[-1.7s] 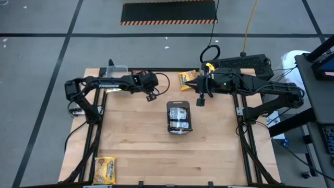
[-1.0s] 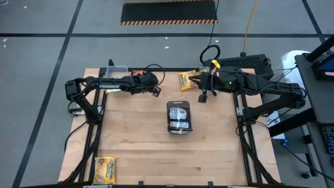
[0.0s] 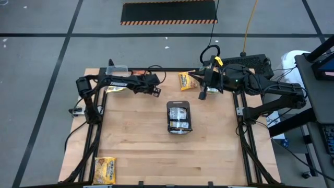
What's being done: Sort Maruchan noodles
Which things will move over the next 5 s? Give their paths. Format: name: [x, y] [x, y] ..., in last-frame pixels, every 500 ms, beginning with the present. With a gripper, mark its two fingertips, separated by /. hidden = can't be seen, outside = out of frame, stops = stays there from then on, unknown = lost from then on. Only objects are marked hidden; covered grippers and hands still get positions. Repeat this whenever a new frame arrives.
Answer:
robot's left gripper: [149, 88]/[151, 89] [149, 85]/[151, 86] [148, 83]/[150, 84] [150, 82]/[152, 83] [149, 83]/[151, 84] [149, 83]/[151, 84] [149, 83]/[151, 84] stops

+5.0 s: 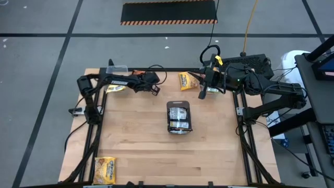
orange Maruchan noodle packet: [139, 79] [135, 79] [133, 79] [136, 80] [139, 82] [144, 84] [151, 89] [156, 95] [163, 99] [169, 101] [171, 101]
robot's left gripper: [149, 85]/[150, 85] [146, 79]/[146, 79] [140, 79]/[140, 79] [141, 81]/[141, 81] [139, 78]/[139, 78] [141, 81]/[141, 81] [149, 85]/[149, 85] [154, 89]/[154, 89] [163, 97]/[163, 97] [168, 93]/[168, 93] [171, 97]/[171, 97]
robot's right gripper: [188, 72]/[188, 71] [188, 71]/[188, 70] [188, 72]/[188, 72] [187, 71]/[187, 71] [188, 72]/[188, 72] [189, 71]/[189, 70] [189, 70]/[189, 69] [189, 70]/[189, 69] [188, 80]/[188, 80] [186, 85]/[186, 83] [183, 89]/[183, 84]

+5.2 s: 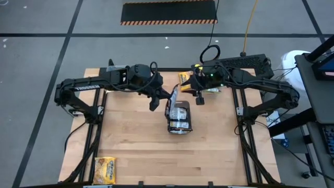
orange Maruchan noodle packet: [171, 101] [172, 102] [173, 102] [173, 103] [174, 104] [172, 104] [172, 101] [179, 99] [180, 100] [178, 101] [180, 104]
robot's right gripper: [182, 92]/[181, 86] [178, 91]/[177, 86] [177, 90]/[177, 84] [176, 89]/[176, 84] [176, 87]/[176, 87] [178, 88]/[178, 88] [183, 89]/[183, 89] [185, 92]/[185, 92] [187, 93]/[187, 93] [186, 96]/[186, 96] [186, 98]/[186, 98]

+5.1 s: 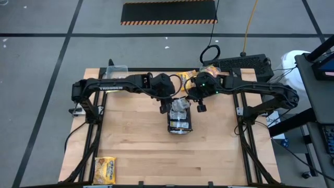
robot's left gripper: [173, 101]/[173, 101] [172, 100]/[172, 100] [169, 98]/[169, 99] [168, 99]/[168, 99] [169, 101]/[169, 101] [172, 104]/[172, 105] [171, 104]/[172, 105] [172, 106]/[172, 107] [167, 103]/[167, 103] [140, 100]/[140, 101] [120, 99]/[120, 100]
robot's right gripper: [185, 98]/[185, 98] [183, 102]/[183, 102] [182, 101]/[182, 101] [182, 103]/[182, 103] [183, 105]/[183, 105] [183, 104]/[183, 104] [182, 103]/[182, 100] [188, 95]/[188, 91] [189, 93]/[189, 88] [194, 86]/[195, 82] [196, 86]/[197, 81]

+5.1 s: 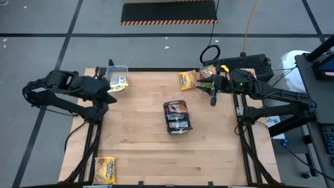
robot's left gripper: [118, 101]/[118, 102] [111, 121]/[111, 122] [108, 140]/[108, 140] [107, 149]/[107, 149] [107, 151]/[108, 153] [110, 155]/[111, 157] [115, 159]/[116, 162] [114, 159]/[115, 162] stops

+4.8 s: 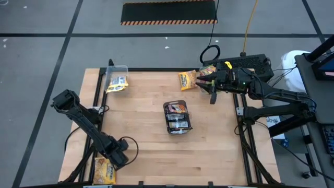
yellow Maruchan noodle packet: [105, 170] [104, 172] [105, 173] [105, 173] [105, 172] [114, 165] [124, 156] [137, 130] [140, 104] [126, 79] [120, 74]
robot's left gripper: [114, 156]/[115, 159] [114, 160]/[115, 163] [116, 164]/[117, 167] [117, 164]/[118, 167] [117, 165]/[118, 168] [120, 164]/[120, 164] [129, 146]/[129, 146] [137, 123]/[137, 123] [139, 97]/[139, 97] [122, 71]/[122, 71] [117, 63]/[117, 63]
robot's right gripper: [195, 82]/[196, 78] [195, 82]/[196, 78] [195, 82]/[196, 78] [195, 82]/[196, 78] [195, 82]/[196, 78] [195, 82]/[196, 78] [195, 82]/[196, 78] [190, 85]/[191, 81] [181, 87]/[181, 82] stops

